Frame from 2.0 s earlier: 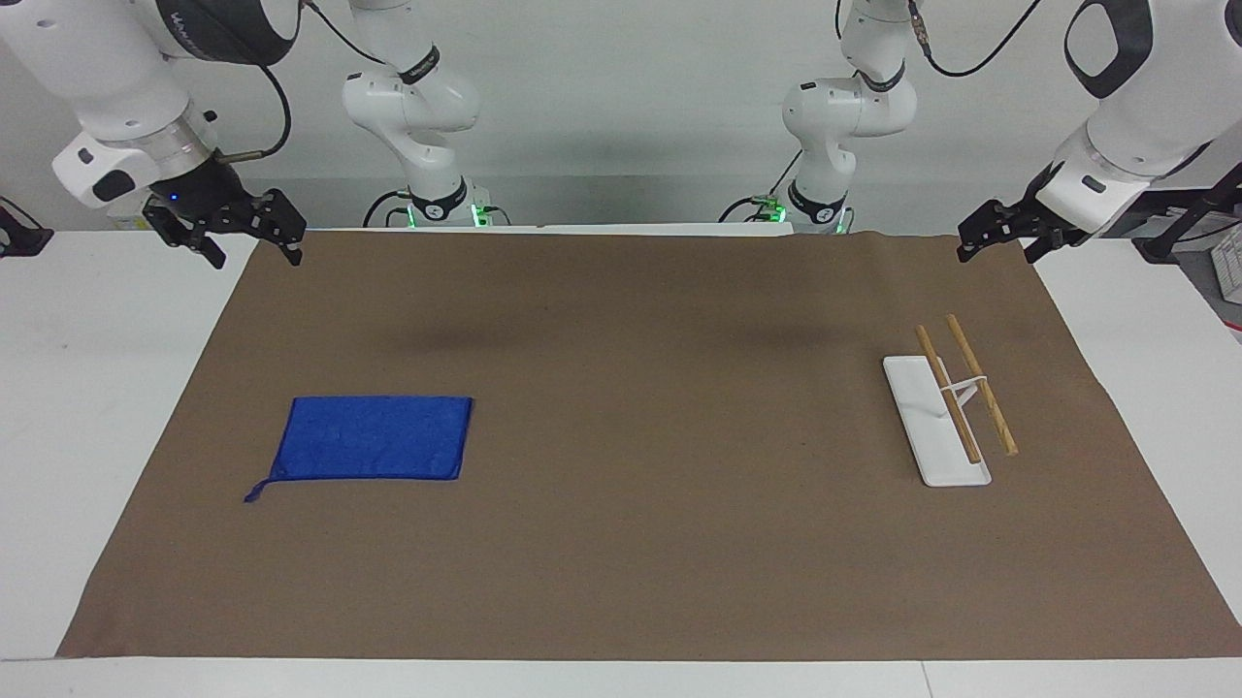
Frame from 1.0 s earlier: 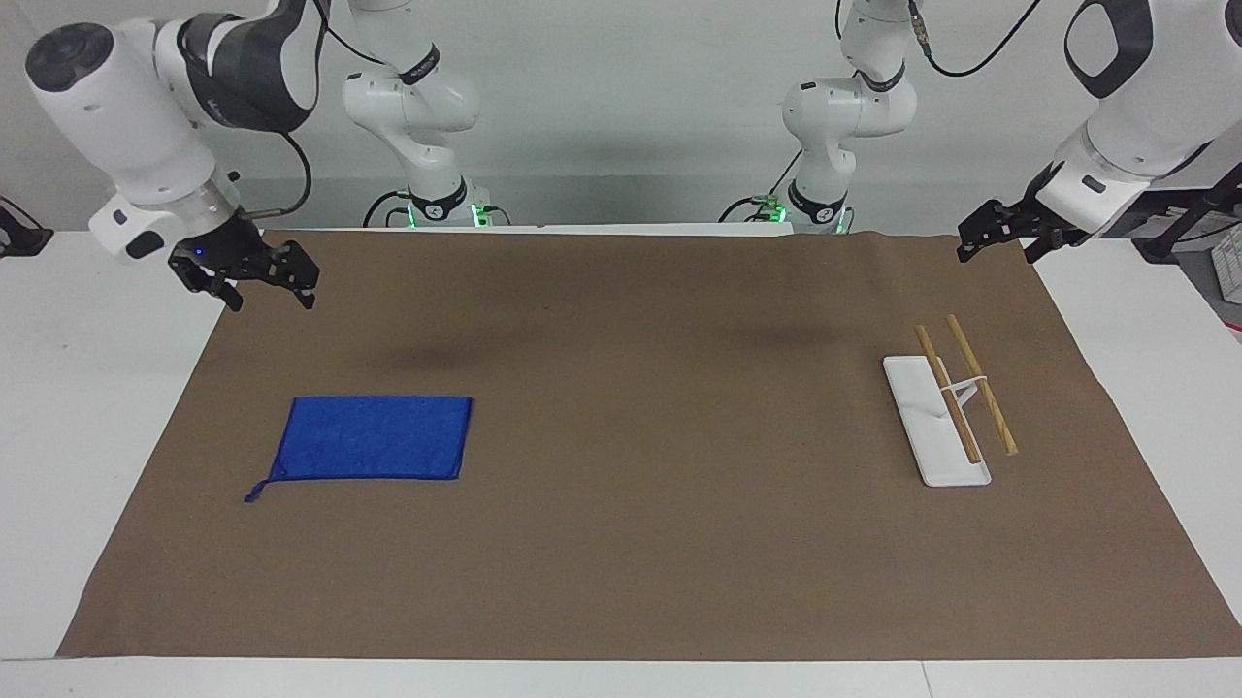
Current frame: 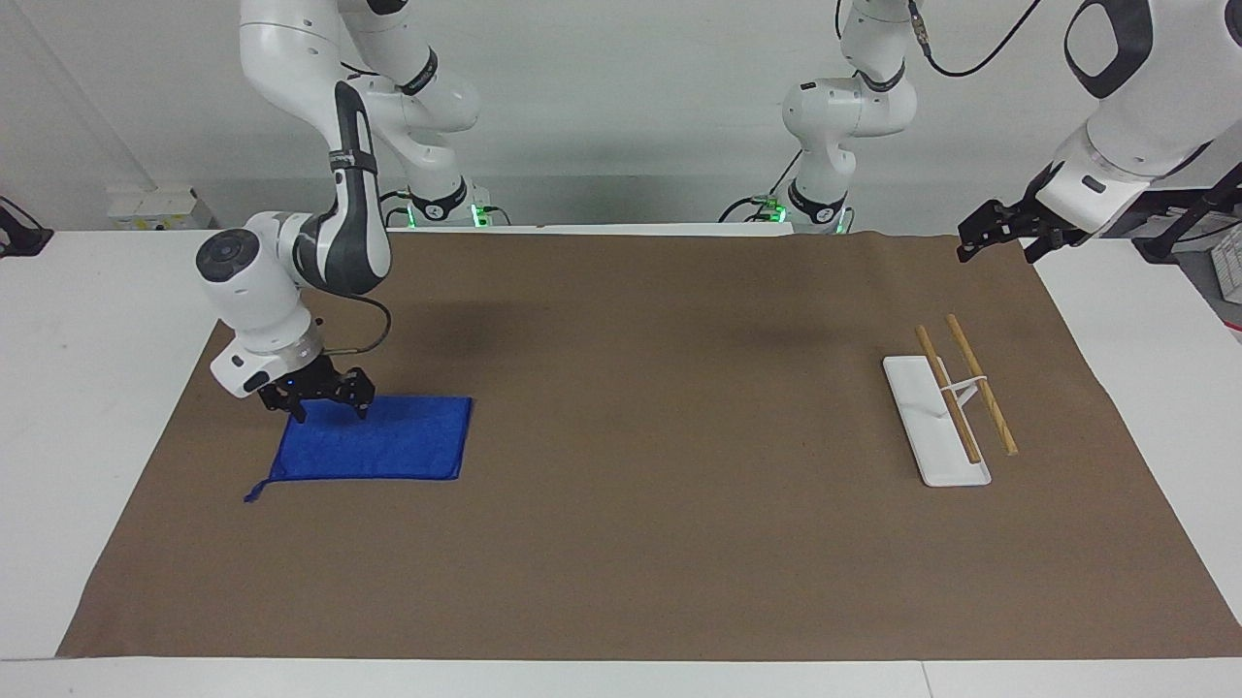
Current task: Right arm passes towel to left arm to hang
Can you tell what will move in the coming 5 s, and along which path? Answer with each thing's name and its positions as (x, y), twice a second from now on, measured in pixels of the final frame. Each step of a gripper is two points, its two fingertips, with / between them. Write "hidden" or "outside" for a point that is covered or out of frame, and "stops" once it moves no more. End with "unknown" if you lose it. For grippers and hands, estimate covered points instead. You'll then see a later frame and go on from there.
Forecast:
blue towel: (373, 438) (372, 438) (371, 438) (369, 436) (394, 429) (475, 405) (604, 360) (727, 331) (802, 311) (812, 300) (813, 299)
robot's left gripper: (966, 257)/(1028, 256) (966, 257)/(1028, 256) (966, 257)/(1028, 256) (966, 257)/(1029, 256) (966, 257)/(1028, 256) (970, 266)/(1026, 252) (922, 308)/(935, 271) (864, 311)/(852, 266) (851, 316)/(830, 271) (865, 323)/(838, 279) (871, 332)/(843, 289)
robot's right gripper: (304, 418)/(360, 414) (306, 430)/(361, 425) (319, 433)/(352, 429) (329, 433)/(343, 431) (353, 420)/(356, 420) (449, 375)/(451, 375) (587, 336)/(589, 338) (721, 299)/(723, 301) (799, 280)/(801, 281) (809, 276)/(810, 277) (810, 274)/(811, 276)

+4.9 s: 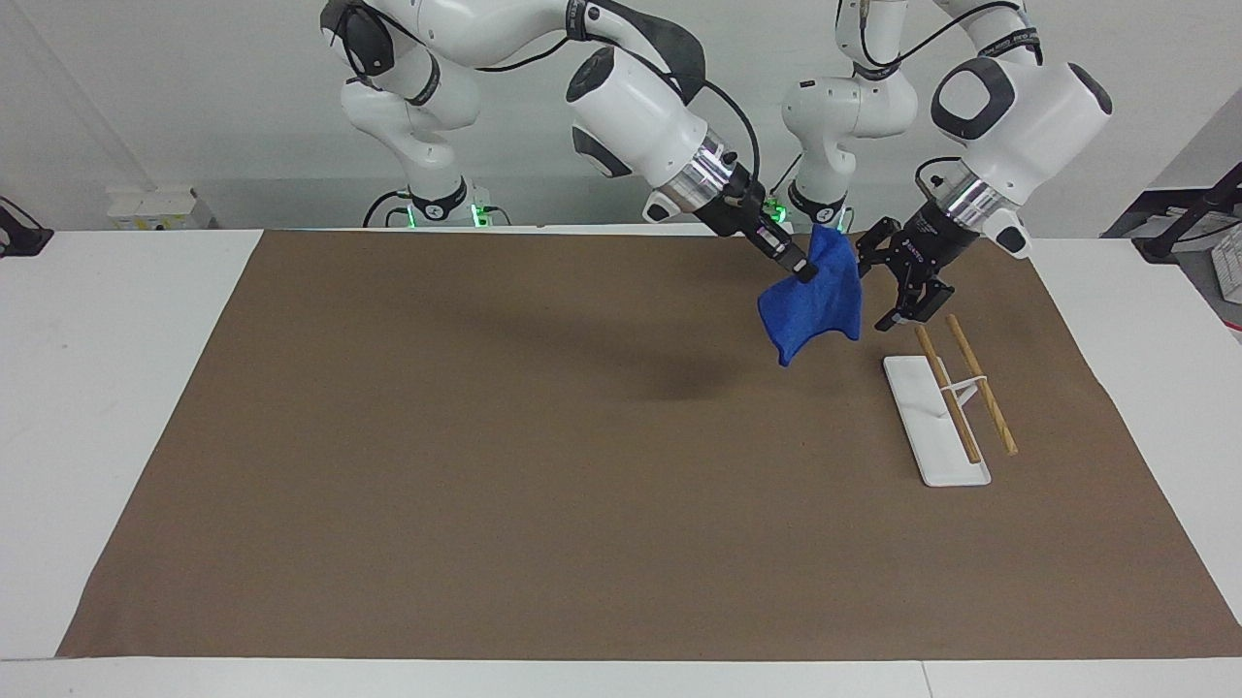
blue towel: (813, 299) (814, 298) (819, 293) (825, 295) (824, 302) (808, 344) (826, 364) (886, 370) (913, 374) (952, 381) (968, 386)
robot's left gripper: (880, 330)/(849, 287) (853, 339)/(832, 298) (839, 337)/(832, 322) (843, 336)/(843, 335) (845, 340)/(845, 339) (847, 340)/(846, 339) (869, 353)/(869, 352) (899, 358)/(900, 358) (935, 367)/(935, 366) (992, 379)/(993, 378) (1025, 384)/(1025, 384)
robot's right gripper: (810, 274)/(811, 276) (810, 274)/(812, 276) (819, 270)/(821, 271) (823, 268)/(825, 269) (823, 268)/(825, 270) (810, 265)/(831, 278) (753, 300)/(799, 306) (613, 345)/(672, 346) (418, 319)/(481, 325) (293, 287)/(363, 290) (242, 274)/(315, 273)

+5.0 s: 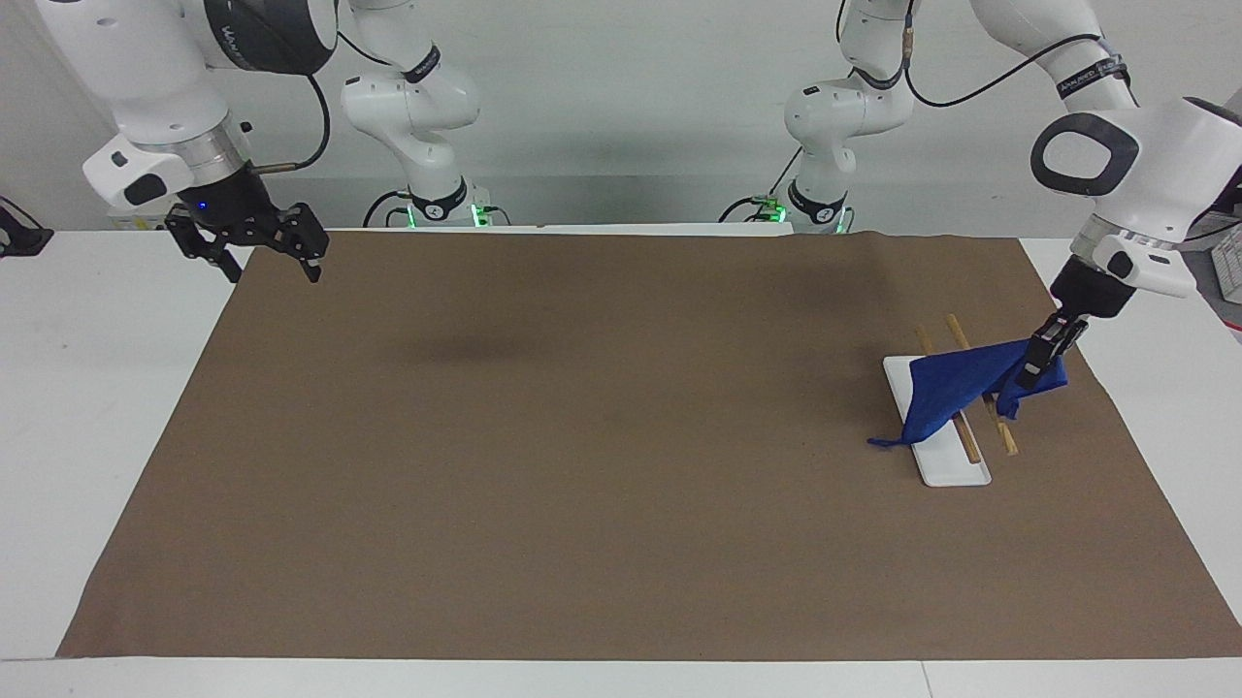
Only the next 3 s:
robot's left gripper: (1026, 385)/(1027, 385) (1040, 396)/(1041, 396) (1041, 396)/(1043, 396) (1045, 386)/(1047, 386) (1031, 373)/(1033, 374) (1020, 362)/(1040, 367) (1013, 354)/(1063, 358)

